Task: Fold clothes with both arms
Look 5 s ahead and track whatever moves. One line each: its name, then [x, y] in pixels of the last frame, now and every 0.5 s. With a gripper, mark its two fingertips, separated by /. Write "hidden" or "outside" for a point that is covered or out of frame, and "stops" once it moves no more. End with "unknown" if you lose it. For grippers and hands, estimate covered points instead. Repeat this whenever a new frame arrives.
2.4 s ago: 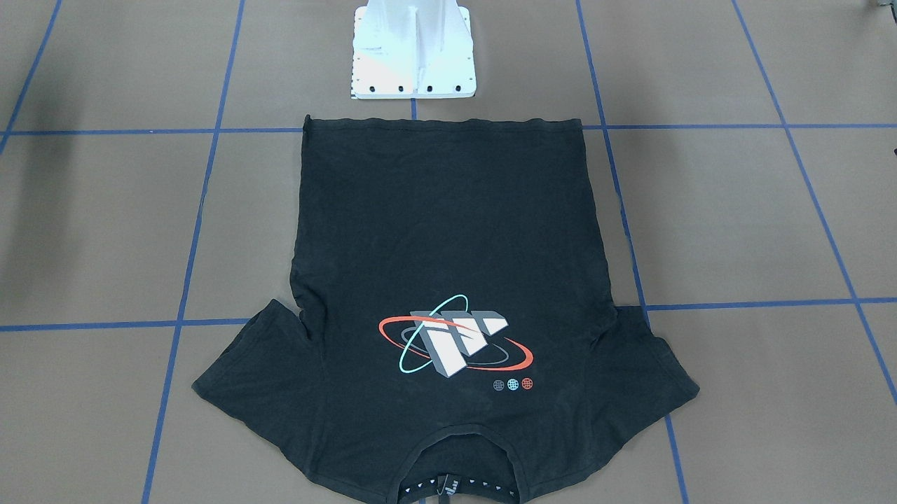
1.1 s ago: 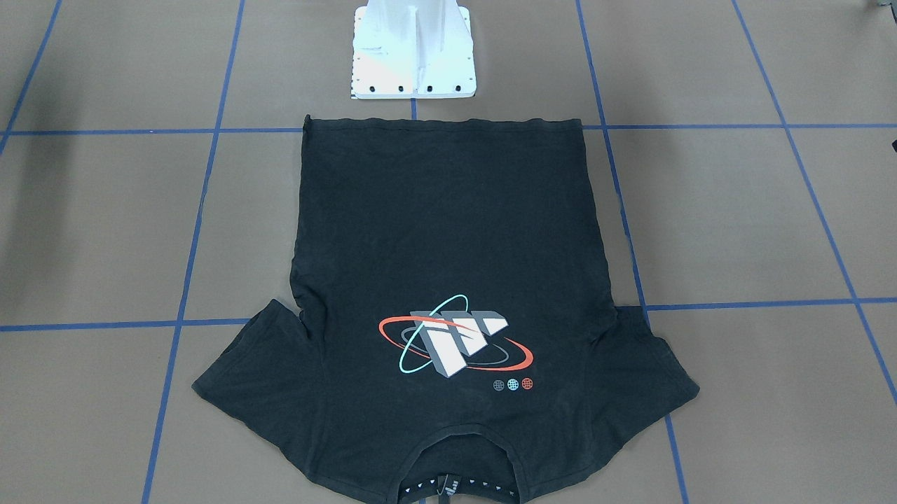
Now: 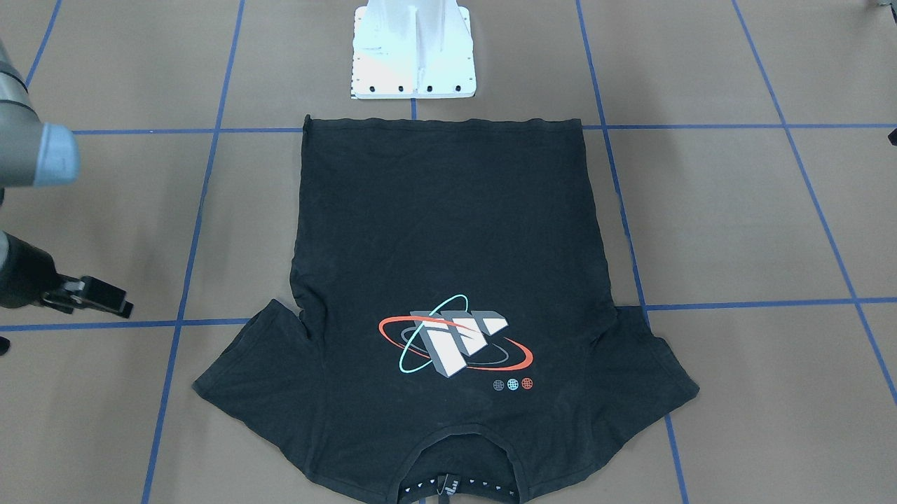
robot's right gripper: [125, 310]/[73, 307] [195, 365]/[151, 359] [207, 382]/[166, 374] [214, 391]/[176, 384] [222, 386]/[187, 381] [221, 383]/[187, 380] [218, 384]/[187, 380] [216, 387]/[186, 384] stops

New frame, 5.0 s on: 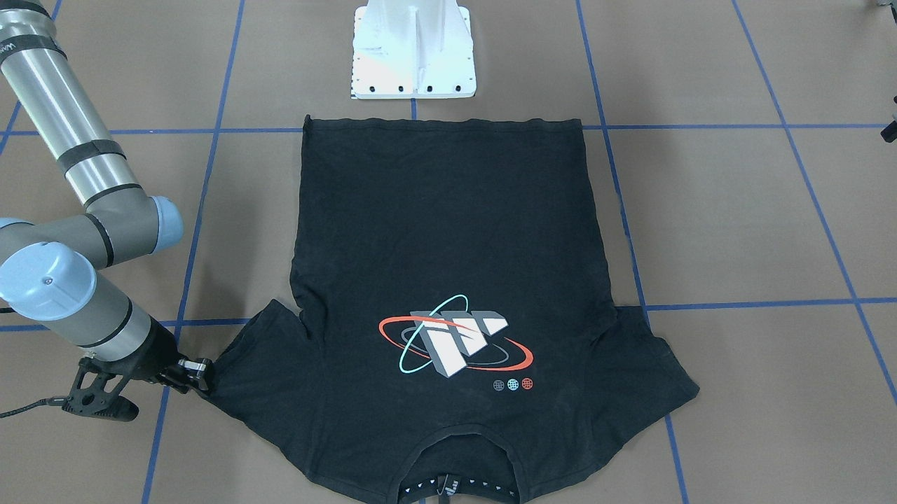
black printed t-shirt: [447, 315] [447, 315] [448, 315] [452, 315] [456, 315] [465, 314] stops
robot's left gripper: outside/[884, 140] outside/[884, 140] outside/[883, 140] outside/[883, 139] outside/[887, 146] outside/[888, 149] outside/[889, 149] outside/[888, 148] outside/[888, 153] [877, 238]/[820, 217] [838, 322]/[782, 302]
robot's right gripper: [211, 391]/[190, 389] [212, 391]/[188, 388] [206, 391]/[197, 390] [210, 387]/[210, 387] [253, 372]/[253, 371] [332, 372]/[332, 372] [361, 378]/[361, 378] [373, 375]/[372, 375] [395, 374]/[368, 371] [409, 324]/[353, 320] [354, 259]/[303, 260]

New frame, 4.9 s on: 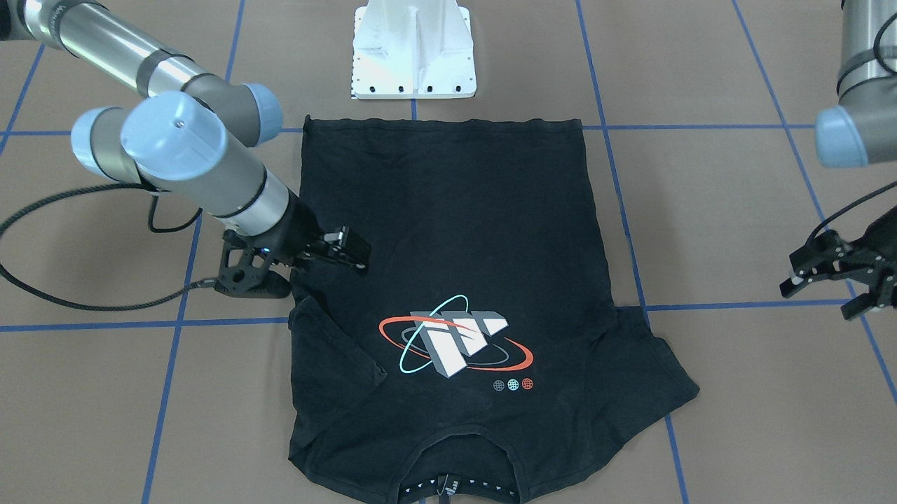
robot's left gripper: [840, 314]/[783, 293] [793, 327]/[742, 306] [759, 332]/[711, 311] [750, 350]/[704, 332] [739, 360]/[695, 345] [743, 383]/[702, 371] [719, 392]/[687, 385] [705, 390]/[680, 385] [695, 390]/[679, 386] [683, 381]/[682, 381] [619, 344]/[618, 344]
robot's right gripper: [363, 270]/[312, 270] [316, 235]/[268, 238] [284, 227]/[237, 229] [263, 221]/[217, 222] [252, 217]/[206, 217] [247, 217]/[202, 217] [238, 221]/[194, 219] [235, 223]/[190, 221] [231, 223]/[187, 220] stops

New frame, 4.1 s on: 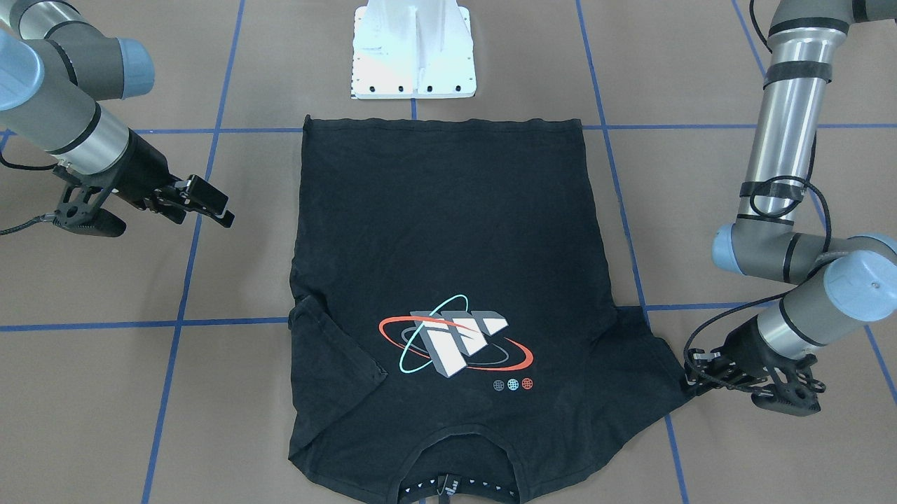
robot's left gripper: [694, 390]/[679, 387] [682, 377]/[681, 377] [605, 343]/[604, 343] [551, 367]/[551, 367] [554, 385]/[554, 385] [551, 401]/[550, 401] [559, 400]/[537, 400] [583, 321]/[543, 308] [606, 265]/[571, 248] stops
robot's right gripper: [231, 223]/[186, 220] [230, 223]/[185, 220] [227, 225]/[183, 221] [224, 226]/[180, 221] [223, 226]/[180, 222] [224, 227]/[180, 222] [227, 227]/[183, 222] [260, 205]/[219, 196] [313, 143]/[277, 127] [331, 116]/[298, 99] [326, 129]/[295, 113]

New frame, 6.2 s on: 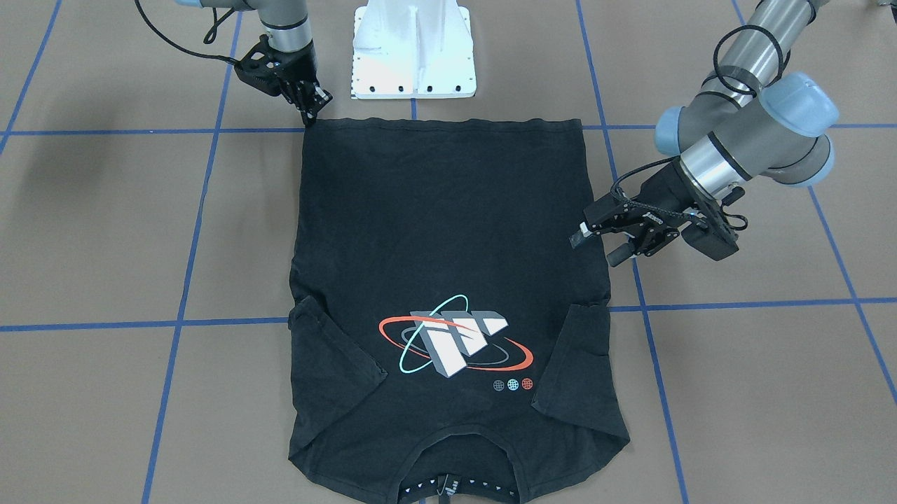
robot's left gripper: [607, 263]/[572, 246] [626, 250]/[595, 237] [646, 235]/[616, 223] [647, 237]/[618, 225] [648, 237]/[618, 225] [648, 238]/[618, 226] [648, 238]/[618, 227] [648, 239]/[619, 228] [647, 237]/[617, 234] [623, 194]/[590, 200] [594, 163]/[560, 172]
robot's right gripper: [311, 125]/[310, 125] [308, 115]/[308, 115] [313, 114]/[297, 106] [324, 112]/[289, 96] [320, 126]/[285, 111] [318, 127]/[293, 117] [318, 126]/[297, 118] [309, 122]/[308, 122] [311, 111]/[310, 110] [312, 97]/[311, 96] [305, 96]/[304, 96]

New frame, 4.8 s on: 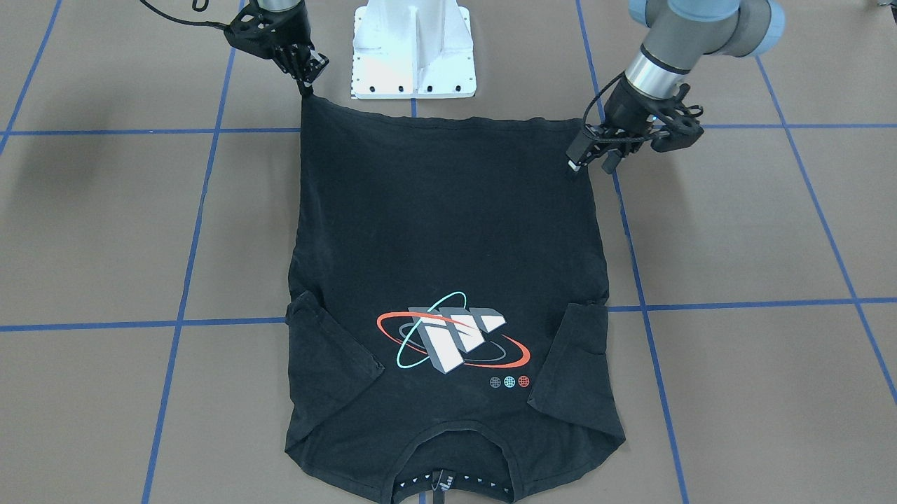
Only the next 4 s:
robot's left gripper: [603, 173]/[569, 180] [595, 157]/[560, 168] [598, 142]/[566, 155] [588, 116]/[560, 129] [587, 110]/[563, 122] [584, 110]/[561, 123] [583, 114]/[563, 125] [579, 119]/[568, 126] [574, 122]/[573, 123]

